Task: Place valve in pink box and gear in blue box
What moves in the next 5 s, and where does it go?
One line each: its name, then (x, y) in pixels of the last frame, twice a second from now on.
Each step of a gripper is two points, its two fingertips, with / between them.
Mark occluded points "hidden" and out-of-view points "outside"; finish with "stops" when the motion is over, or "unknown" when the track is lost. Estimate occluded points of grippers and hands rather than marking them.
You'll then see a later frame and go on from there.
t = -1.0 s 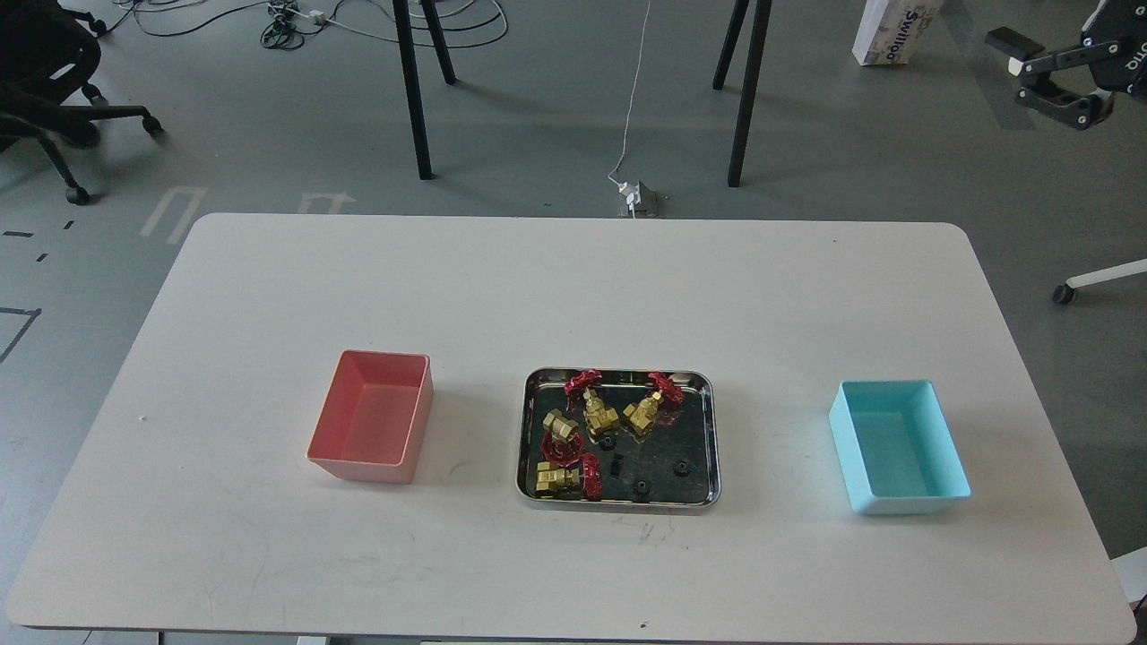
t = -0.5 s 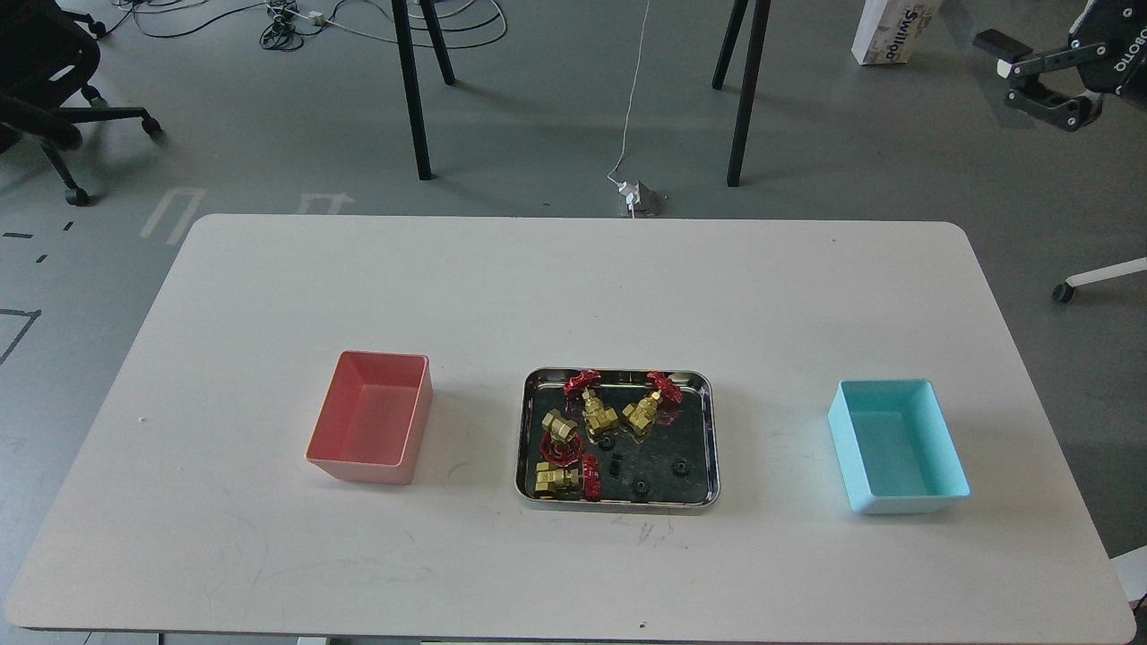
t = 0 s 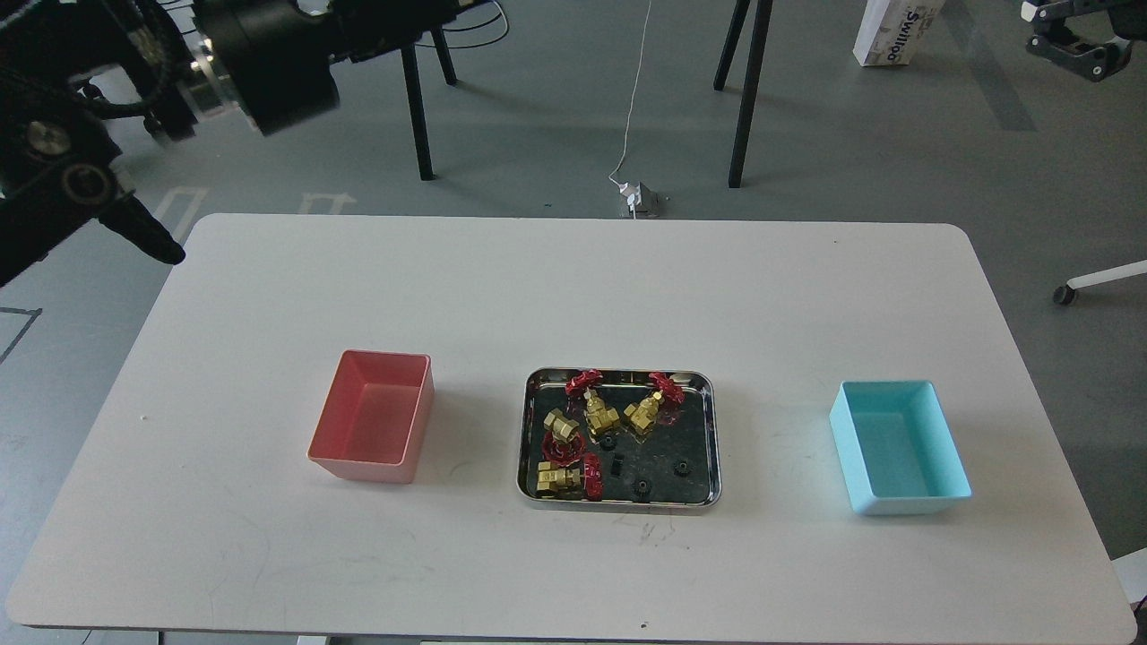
brass valve with red handwheel: (561, 437) (561, 437) (561, 437) (560, 433) (555, 397) (550, 361) (485, 310) (383, 354) (364, 401) (358, 423) (357, 427)
robot's left gripper: outside (669, 349)/(622, 282) (632, 431)/(582, 381) (597, 428)/(548, 384) (584, 445)/(549, 413) (562, 427)/(556, 421) (490, 294)/(479, 289) (375, 358)/(362, 352) (392, 392)/(334, 368) (342, 172)/(283, 185) outside
robot's right gripper: outside outside outside outside outside outside outside/(970, 3) outside outside (803, 65)/(832, 127) (697, 407)/(746, 372)

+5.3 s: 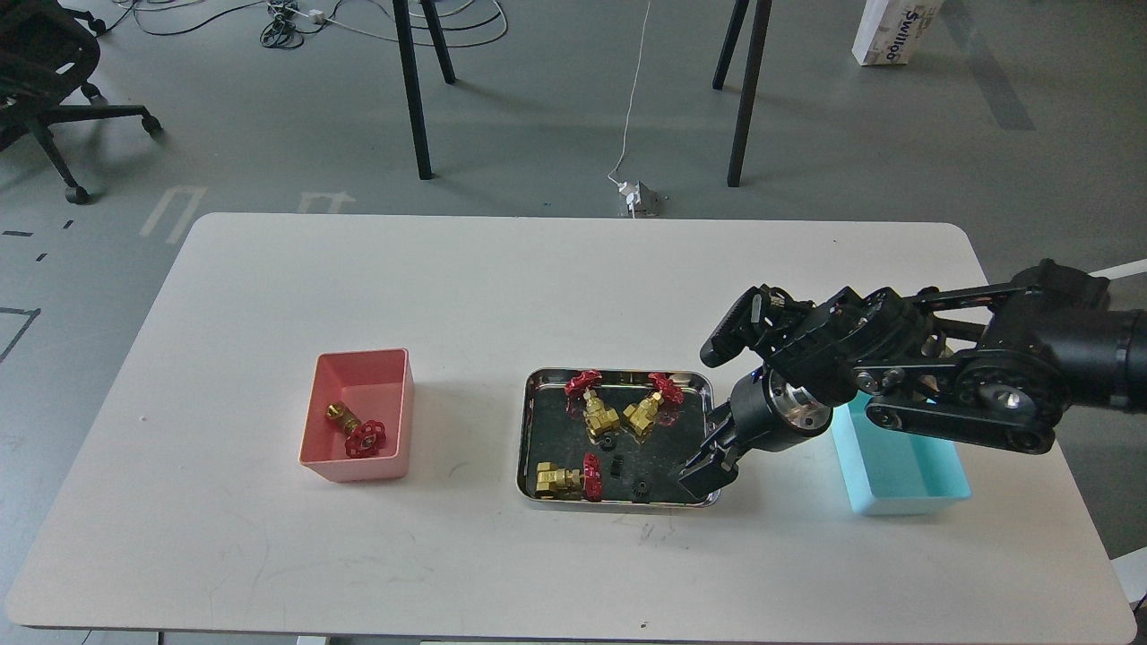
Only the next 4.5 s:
small black gear: (681, 468) hidden hidden hidden hidden hidden hidden (685, 380) (856, 401) (896, 431)
robot's right gripper: (677, 479)/(713, 425) (633, 496)/(667, 445) (645, 499)/(676, 452) (660, 484)/(687, 446) (662, 473)/(677, 452) (672, 479)/(687, 456) (676, 468)/(677, 466) (697, 371)/(698, 370) (891, 418)/(903, 412) (824, 321)/(882, 321)

